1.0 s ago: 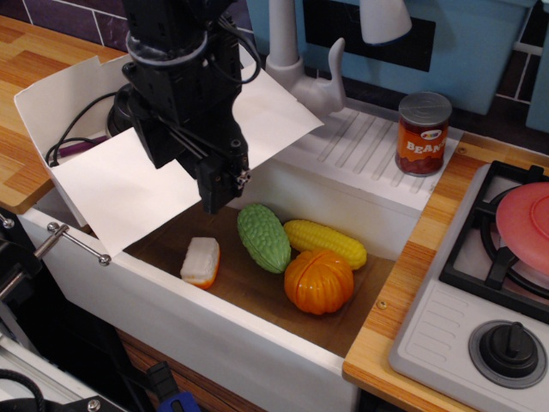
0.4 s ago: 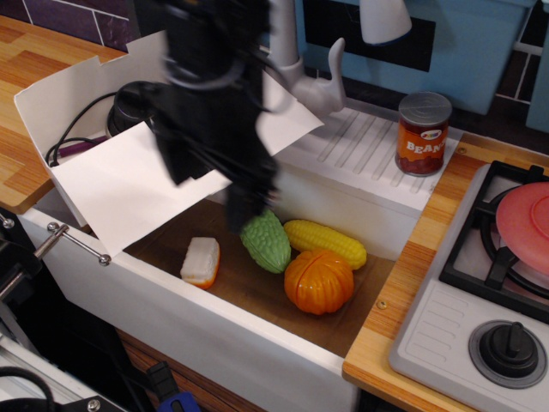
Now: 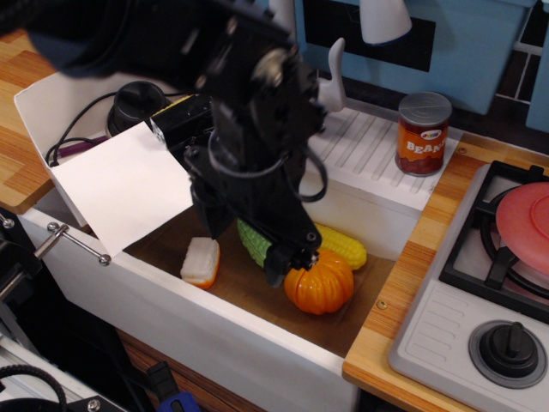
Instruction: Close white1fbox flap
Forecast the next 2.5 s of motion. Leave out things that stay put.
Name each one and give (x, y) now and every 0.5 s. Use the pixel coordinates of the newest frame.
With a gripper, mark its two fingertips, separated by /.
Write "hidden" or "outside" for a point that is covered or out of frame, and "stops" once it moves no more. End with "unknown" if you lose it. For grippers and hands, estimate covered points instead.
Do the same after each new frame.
white cardboard box flap: (187, 160) (187, 158) (187, 156) (175, 114) (158, 76) (129, 62)
black robot gripper: (274, 283)/(214, 236) (252, 307)/(202, 259) (225, 314)/(192, 266) (194, 243)/(170, 199) (156, 158)/(137, 116) (84, 110)/(82, 76)

